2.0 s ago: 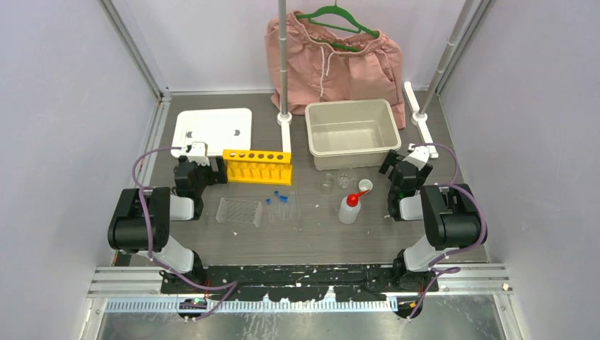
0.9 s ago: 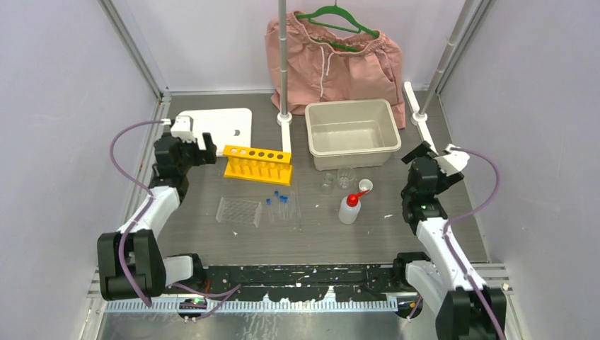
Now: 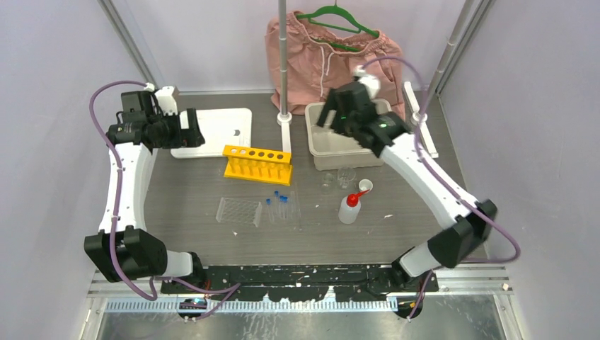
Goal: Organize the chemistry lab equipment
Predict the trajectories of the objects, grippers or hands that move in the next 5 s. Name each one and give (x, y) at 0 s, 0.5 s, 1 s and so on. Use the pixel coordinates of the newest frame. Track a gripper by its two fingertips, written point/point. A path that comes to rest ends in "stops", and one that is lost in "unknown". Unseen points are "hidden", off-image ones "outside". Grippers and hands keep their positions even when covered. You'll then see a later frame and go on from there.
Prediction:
clear glass test tube: (299, 210) (299, 210) (299, 210) (299, 210) (297, 210) (298, 209) (288, 190) (244, 161) (229, 165) stops
robot's left gripper: (176, 141)/(203, 140) (176, 149)/(204, 149) (179, 153)/(205, 154) (182, 156)/(208, 159) (183, 157)/(208, 160) (185, 158)/(209, 162) (199, 157)/(220, 163) (216, 160)/(229, 168) (226, 163)/(234, 168) (231, 164)/(232, 164) (230, 169)/(232, 171)
robot's right gripper: (322, 119)/(347, 127) (291, 168)/(309, 169) (294, 191)/(301, 191) (296, 195)/(301, 195) (296, 195)/(300, 195) (297, 196)/(302, 196) (288, 167)/(294, 168) (241, 136)/(247, 136) (225, 138)/(231, 139) (224, 137)/(235, 138) (223, 132)/(241, 133)

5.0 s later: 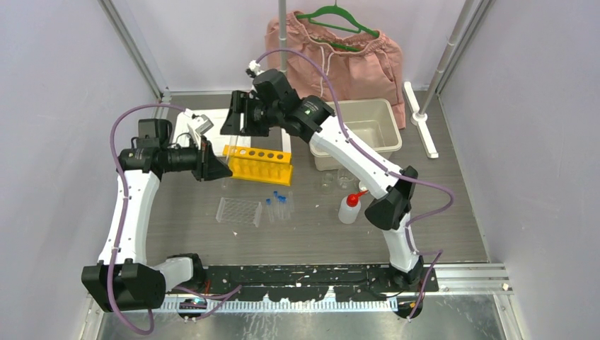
clear glass test tube: (228, 165) (228, 168) (234, 161) (240, 153) (244, 150) (243, 153) (243, 156) (244, 159) (246, 161) stops
robot's left gripper: (230, 170)/(232, 171) (230, 170)/(231, 172) (221, 164)/(237, 173) (205, 158)/(223, 158) (203, 159)/(221, 158) (202, 159)/(220, 159) (201, 159)/(220, 159) (200, 160)/(219, 160) stops
robot's right gripper: (221, 134)/(239, 134) (227, 148)/(233, 148) (248, 131)/(254, 130) (250, 132)/(256, 130) (239, 125)/(244, 123) (243, 135)/(249, 132) (243, 140)/(249, 137) (243, 149)/(248, 146) (245, 155)/(250, 151) (244, 158)/(266, 148) (283, 187)/(287, 186)

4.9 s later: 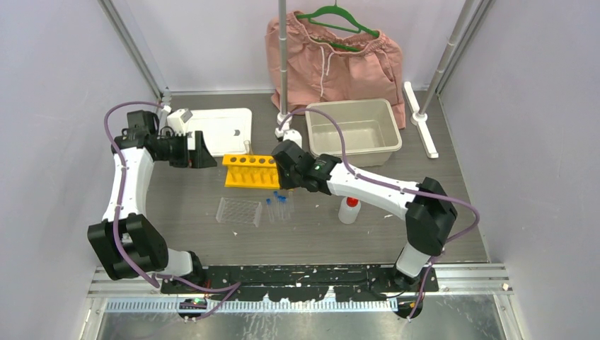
clear glass test tube: (292, 202) (292, 202) (292, 202) (292, 202) (279, 193) (242, 167) (223, 159) (214, 155) (215, 158) stops
robot's left gripper: (196, 162)/(216, 163) (194, 165)/(214, 166) (195, 166)/(214, 167) (195, 166)/(215, 168) (197, 166)/(216, 169) (206, 163)/(220, 167) (214, 163)/(221, 166) (216, 165)/(221, 167) (218, 166)/(219, 166) (217, 168)/(218, 169) (217, 172)/(218, 173)
robot's right gripper: (280, 181)/(285, 180) (286, 200)/(290, 200) (292, 202)/(296, 202) (292, 199)/(298, 199) (300, 201)/(303, 200) (242, 162)/(246, 162) (219, 162)/(222, 162) (212, 156)/(215, 156) (201, 148)/(220, 150) (207, 151)/(222, 150) (207, 153)/(216, 153)

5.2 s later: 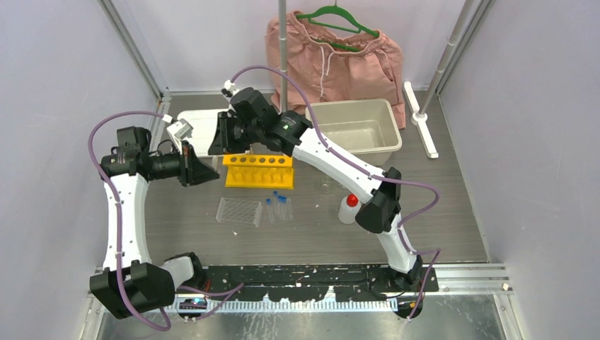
clear glass test tube: (215, 162) (239, 165) (230, 170) (227, 171) (227, 170) (228, 170) (229, 171) (229, 172) stops
robot's left gripper: (217, 172)/(218, 174) (208, 168)/(223, 173) (196, 171)/(215, 167) stops
robot's right gripper: (210, 153)/(213, 153) (235, 151)/(239, 151) (231, 173)/(234, 171) (227, 160)/(230, 158) (230, 159)/(233, 157) (232, 161)/(235, 159) (234, 162)/(237, 160) (235, 162)/(238, 160) (235, 165)/(238, 163) (236, 168)/(239, 166) (234, 174)/(243, 168)

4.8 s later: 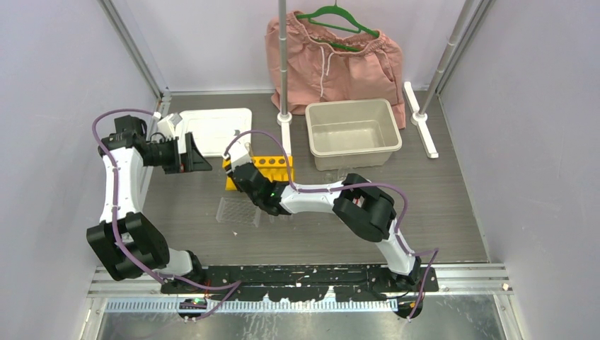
clear glass test tube: (291, 209) (291, 209) (291, 209) (291, 209) (291, 209) (291, 203) (255, 171) (222, 159) stops
robot's left gripper: (193, 169)/(211, 167) (193, 170)/(211, 167) (192, 169)/(211, 167) (192, 170)/(211, 169) (192, 170)/(210, 169) (194, 169)/(211, 168) (208, 163)/(220, 165) (220, 168)/(225, 170) (222, 170)/(224, 171) (222, 172)/(223, 173) (221, 175)/(222, 176)
robot's right gripper: (235, 172)/(242, 168) (238, 171)/(245, 167) (284, 195)/(289, 194) (289, 203)/(296, 202) (288, 205)/(294, 204) (295, 200)/(297, 200) (248, 157)/(250, 157) (219, 154)/(221, 154) (216, 152)/(218, 153) (210, 146)/(223, 148) (213, 154)/(220, 154)

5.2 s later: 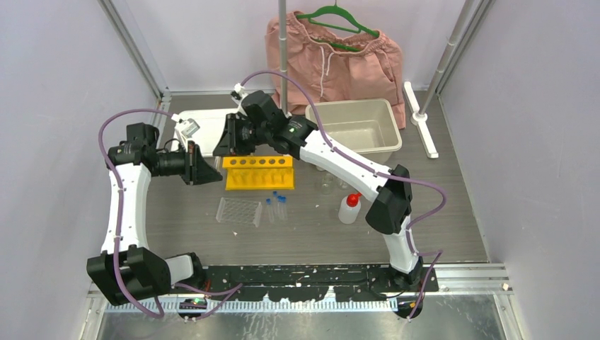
clear glass test tube: (218, 162) (238, 162) (255, 161) (265, 162) (263, 165) (263, 167) (263, 168) (264, 170) (264, 171) stops
robot's left gripper: (221, 175)/(222, 176) (213, 172)/(227, 180) (207, 172)/(223, 174) stops
robot's right gripper: (214, 155)/(218, 155) (236, 151)/(239, 151) (269, 162)/(272, 161) (264, 160)/(268, 159) (266, 161)/(270, 159) (267, 162)/(270, 161) (265, 161)/(268, 160) (266, 161)/(269, 159) (268, 165)/(272, 163) (262, 171)/(280, 164) (273, 169)/(285, 166)

